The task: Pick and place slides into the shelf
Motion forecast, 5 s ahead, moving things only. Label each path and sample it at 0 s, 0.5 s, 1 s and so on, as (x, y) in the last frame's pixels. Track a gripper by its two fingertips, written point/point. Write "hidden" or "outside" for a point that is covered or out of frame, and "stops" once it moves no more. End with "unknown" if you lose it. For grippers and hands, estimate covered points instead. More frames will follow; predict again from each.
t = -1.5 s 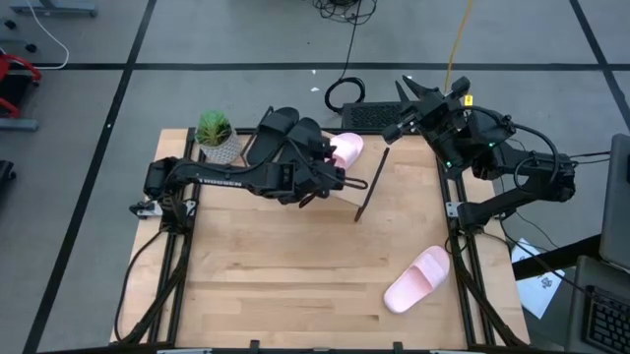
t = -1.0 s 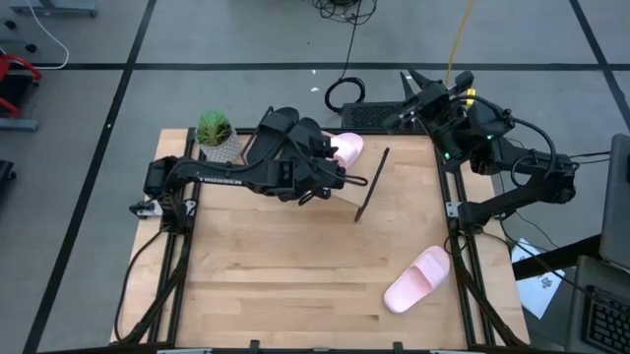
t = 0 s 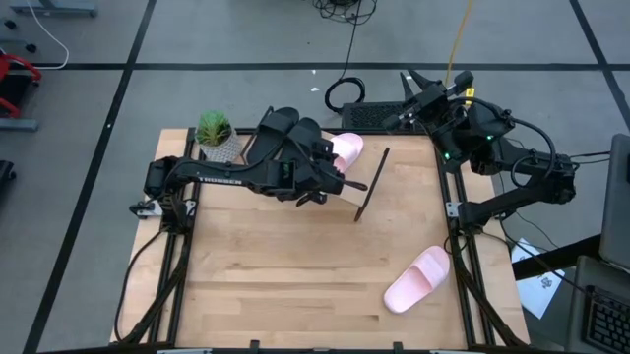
robot's left gripper: (337, 154)/(335, 166) (337, 159)/(336, 166) (335, 157)/(335, 164) (336, 155)/(333, 169) (337, 148)/(335, 161) (341, 148)/(336, 160) (344, 143)/(340, 154) (342, 146)/(341, 150) (339, 144)/(339, 144) stops

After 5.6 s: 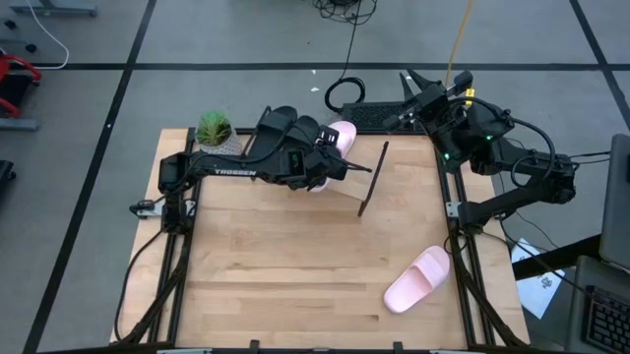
robot's left gripper: (334, 143)/(334, 143) (336, 139)/(335, 143) (335, 139)/(334, 144) (337, 143)/(335, 147) (336, 141)/(335, 145) (333, 143)/(332, 147) (268, 118)/(272, 124) (224, 133)/(228, 139) (236, 154)/(238, 161) (244, 158)/(246, 164) (243, 155)/(246, 161)
robot's right gripper: (402, 74)/(407, 71) (402, 74)/(407, 71) (402, 74)/(407, 71) (402, 74)/(407, 71) (402, 74)/(407, 71) (402, 74)/(407, 71) (374, 140)/(376, 135) (391, 222)/(393, 218) (438, 228)/(440, 226) (445, 252)/(447, 251) (431, 264)/(433, 264)

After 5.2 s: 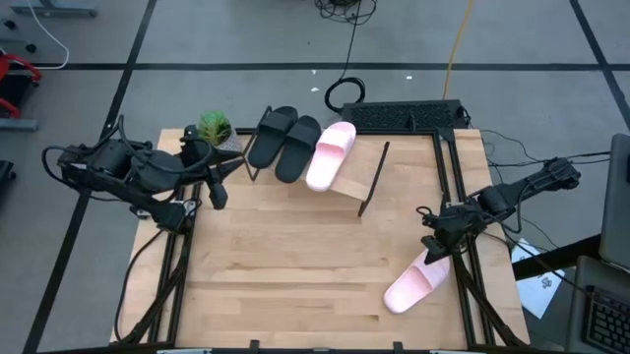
robot's right gripper: (427, 265)/(429, 265) (436, 265)/(439, 265) (432, 275)/(435, 275) (425, 278)/(428, 278) (426, 272)/(429, 273) (440, 260)/(443, 260) (436, 262)/(440, 262) (434, 264)/(437, 264) (429, 266)/(432, 266) stops

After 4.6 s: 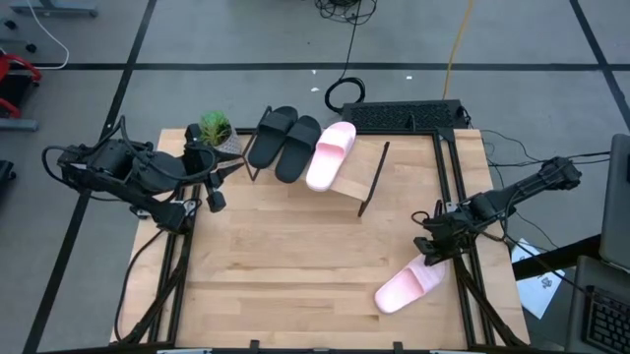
pink slide sandal: (411, 282) (411, 282) (410, 283) (408, 285) (406, 287) (406, 287) (405, 288) (399, 291) (393, 294) stops
robot's right gripper: (427, 267)/(430, 267) (428, 267)/(435, 267) (427, 268)/(434, 267) (424, 271)/(431, 271) (420, 273)/(426, 272) (422, 272)/(429, 271) (420, 273)/(427, 272) (409, 278)/(415, 279) (408, 279)/(410, 279) stops

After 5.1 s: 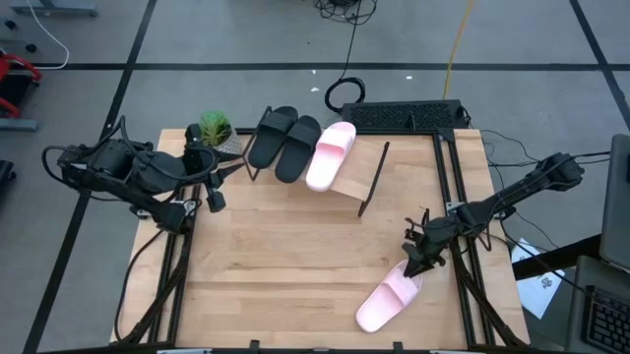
pink slide sandal: (391, 295) (391, 295) (390, 296) (387, 298) (383, 300) (380, 300) (374, 292) (367, 282) (360, 277) (357, 252) (369, 228)
robot's right gripper: (405, 278)/(409, 278) (406, 278)/(409, 278) (404, 278)/(408, 279) (401, 283)/(405, 284) (398, 286)/(400, 286) (398, 286)/(398, 286) (388, 278)/(388, 278) (385, 271)/(385, 271) (382, 263)/(382, 263) (379, 240)/(379, 240) (388, 208)/(388, 208)

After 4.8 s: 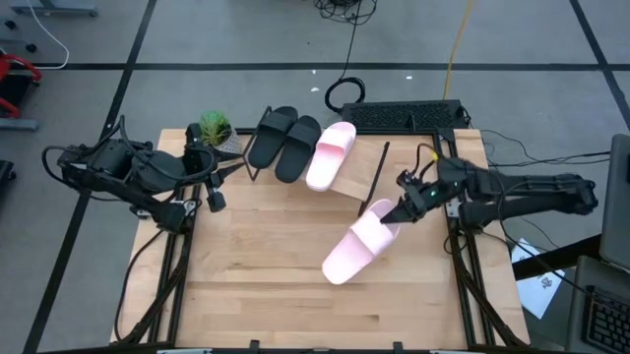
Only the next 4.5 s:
pink slide sandal: (362, 241) (379, 209) (380, 221) (382, 233) (383, 242) stops
robot's left gripper: (244, 156)/(246, 163) (244, 156)/(246, 163) (247, 156)/(249, 163) (247, 156)/(249, 163) (249, 158)/(251, 165) (279, 186)/(279, 193) (328, 218)/(328, 225) (361, 240)/(361, 248) (360, 239)/(359, 254) (360, 239)/(357, 255)
robot's right gripper: (382, 222)/(382, 222) (397, 192)/(397, 192) (391, 157)/(391, 157) (387, 140)/(387, 140) (391, 160)/(391, 160) (400, 174)/(400, 174) (402, 156)/(402, 156) (408, 159)/(408, 159) (407, 157)/(407, 157) (405, 153)/(405, 153)

